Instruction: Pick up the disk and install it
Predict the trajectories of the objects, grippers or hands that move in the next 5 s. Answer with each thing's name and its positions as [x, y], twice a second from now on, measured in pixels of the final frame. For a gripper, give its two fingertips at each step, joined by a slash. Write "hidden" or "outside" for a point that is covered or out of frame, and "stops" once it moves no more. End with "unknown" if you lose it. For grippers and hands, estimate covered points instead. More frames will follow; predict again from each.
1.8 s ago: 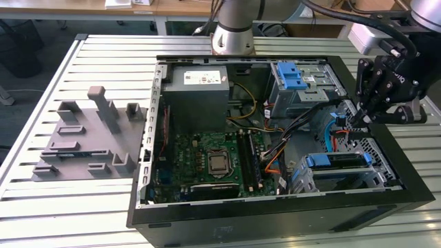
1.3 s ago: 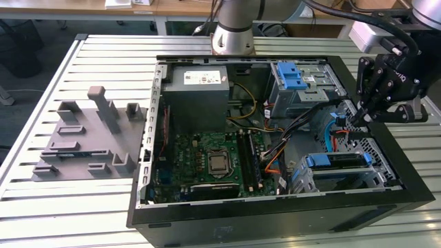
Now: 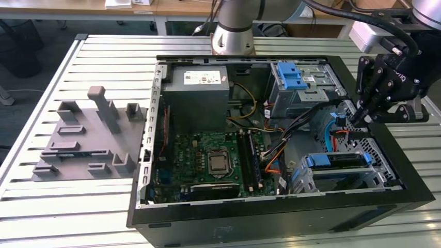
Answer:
gripper: [359, 123]/[359, 124] [358, 121]/[360, 125] [355, 116]/[363, 130] [354, 114]/[364, 131] [354, 113]/[365, 133] [354, 112]/[365, 133] [354, 115]/[364, 131] [355, 116]/[363, 130] [356, 119]/[361, 127] [357, 121]/[360, 125] [358, 122]/[358, 123]

